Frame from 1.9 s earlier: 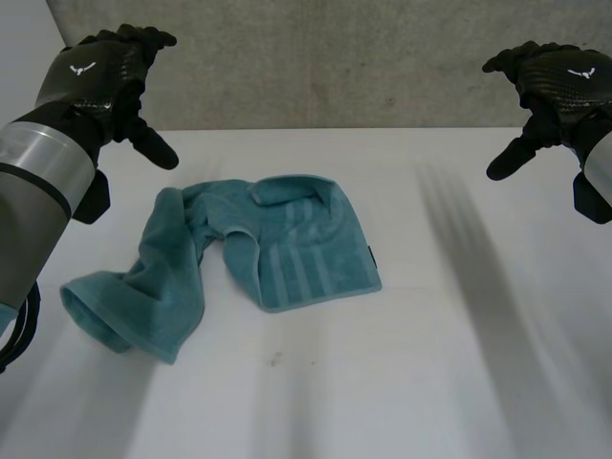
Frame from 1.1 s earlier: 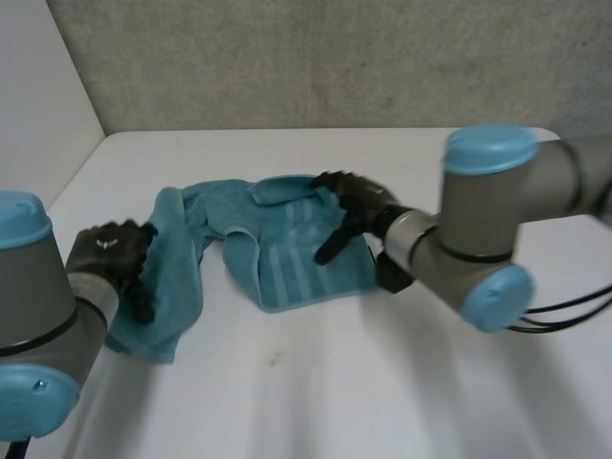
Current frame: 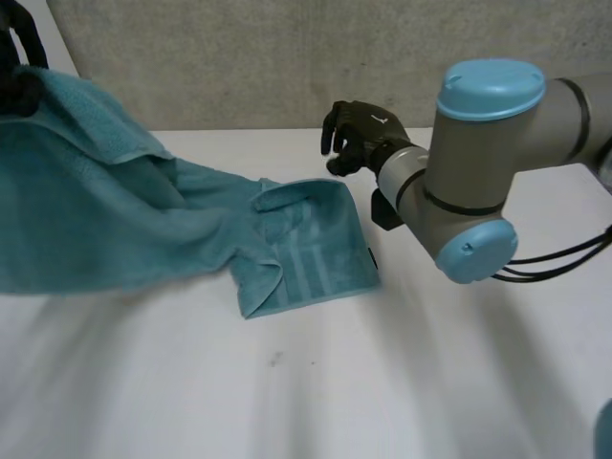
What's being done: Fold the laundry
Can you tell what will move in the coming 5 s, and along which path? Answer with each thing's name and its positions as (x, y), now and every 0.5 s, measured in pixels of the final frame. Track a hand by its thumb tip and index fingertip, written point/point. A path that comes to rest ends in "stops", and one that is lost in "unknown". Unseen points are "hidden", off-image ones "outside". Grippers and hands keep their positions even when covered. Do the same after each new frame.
teal towel: (167, 208) (153, 170) (163, 162) (286, 203) (279, 246) (259, 181) (243, 154) (333, 230) (359, 258) stops
left robot hand: (32, 99)/(42, 73) (40, 13)/(53, 0) outside (124, 94)/(130, 76) (155, 108)/(161, 92) outside outside (180, 212)/(188, 199) (208, 234)/(225, 158) (259, 281)/(276, 212) (257, 284)/(271, 235)
right robot hand: (331, 168)/(325, 151) (274, 279)/(267, 210) (309, 223)/(305, 191) (427, 195)/(396, 155) (380, 348)/(319, 267) (376, 212)/(350, 147) (404, 135)/(395, 107) (435, 243)/(422, 213) (454, 259)/(434, 198) (472, 272)/(449, 203) (477, 272)/(454, 204)

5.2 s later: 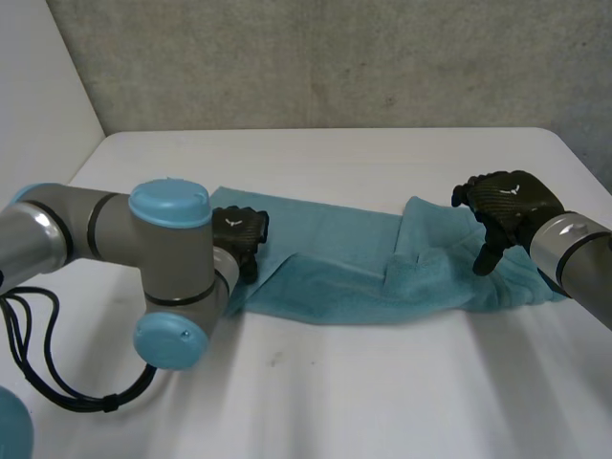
teal towel: (361, 261) (361, 261) (361, 260) (364, 258) (369, 207) (347, 99) (349, 167) (351, 236) (348, 251) (343, 252) (340, 252)
left robot hand: (251, 280)/(264, 239) (268, 272)/(279, 238) (266, 269)/(276, 249) (254, 250)/(263, 228) (206, 169)/(218, 139) (170, 41)/(176, 13) (181, 136)/(190, 109) (192, 231)/(205, 204) (188, 251)/(201, 222) (180, 251)/(192, 221) (177, 252)/(188, 221)
right robot hand: (478, 271)/(455, 203) (476, 276)/(452, 208) (475, 276)/(451, 209) (473, 271)/(448, 205) (467, 211)/(436, 167) (509, 6)/(492, 0) (503, 112)/(481, 83) (497, 219)/(469, 165) (502, 258)/(475, 210) (509, 280)/(485, 246) (512, 299)/(490, 268)

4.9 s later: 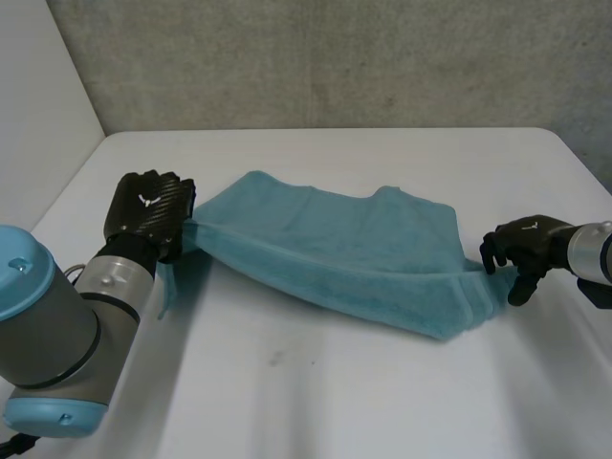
teal towel: (340, 252) (340, 252) (342, 251) (348, 245) (368, 235) (387, 220) (344, 292) (330, 144) (317, 105) (321, 234) (323, 233)
left robot hand: (177, 251)/(188, 221) (177, 253)/(189, 222) (176, 262)/(185, 234) (173, 284)/(178, 258) (178, 310)/(189, 279) (143, 246)/(153, 216) (113, 274)/(134, 247) (116, 139)/(130, 111) (109, 146)/(119, 117) (137, 247)/(147, 221) (134, 252)/(144, 225)
right robot hand: (514, 301)/(491, 271) (508, 292)/(487, 261) (518, 265)/(506, 243) (552, 201)/(546, 182) (591, 171)/(590, 154) (608, 156)/(607, 138) (571, 297)/(552, 278) (554, 133)/(539, 110) (528, 160)/(515, 136) (495, 287)/(490, 262) (514, 282)/(518, 250)

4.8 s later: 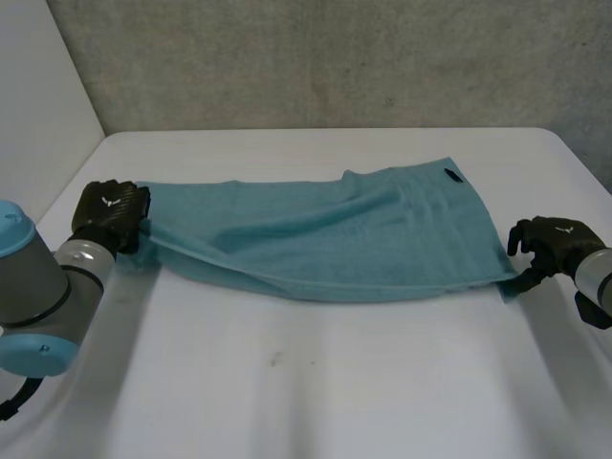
teal towel: (321, 233) (325, 232) (328, 231) (326, 232) (335, 253) (350, 256) (354, 251) (352, 251) (352, 251) (353, 250) (365, 252)
left robot hand: (134, 248)/(144, 221) (134, 258)/(144, 231) (135, 269)/(144, 242) (105, 256)/(113, 232) (70, 268)/(87, 245) (105, 242)/(124, 217) (150, 211)/(171, 167) (156, 211)/(182, 137) (161, 229)/(181, 139) (165, 240)/(180, 148) (163, 241)/(177, 149)
right robot hand: (506, 288)/(512, 252) (525, 272)/(527, 246) (544, 257)/(542, 240) (557, 255)/(553, 241) (595, 256)/(594, 238) (583, 238)/(570, 212) (544, 223)/(522, 177) (553, 221)/(533, 150) (568, 260)/(552, 202) (575, 280)/(566, 254) (538, 234)/(529, 217)

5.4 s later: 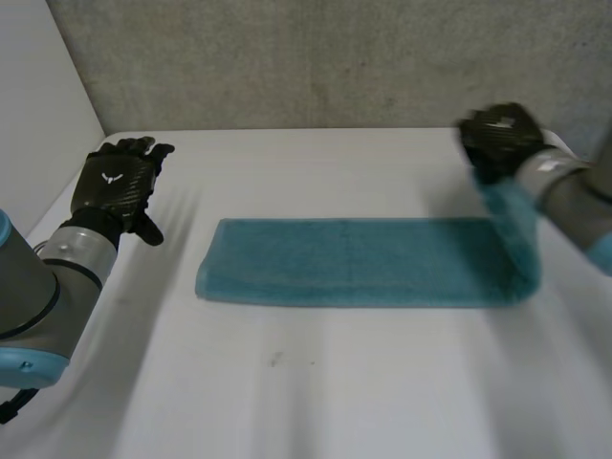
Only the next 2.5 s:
teal towel: (381, 256) (332, 258) (327, 258) (327, 258) (327, 258) (313, 260)
left robot hand: (159, 241)/(172, 148) (166, 240)/(181, 147) (228, 262)/(250, 186) (254, 280)/(278, 222) (236, 285)/(259, 237) (201, 294)/(221, 244)
right robot hand: (484, 179)/(469, 158) (310, 240)/(279, 185) (376, 286)/(349, 213) (431, 305)/(407, 231) (435, 312)/(412, 237) (426, 307)/(408, 240)

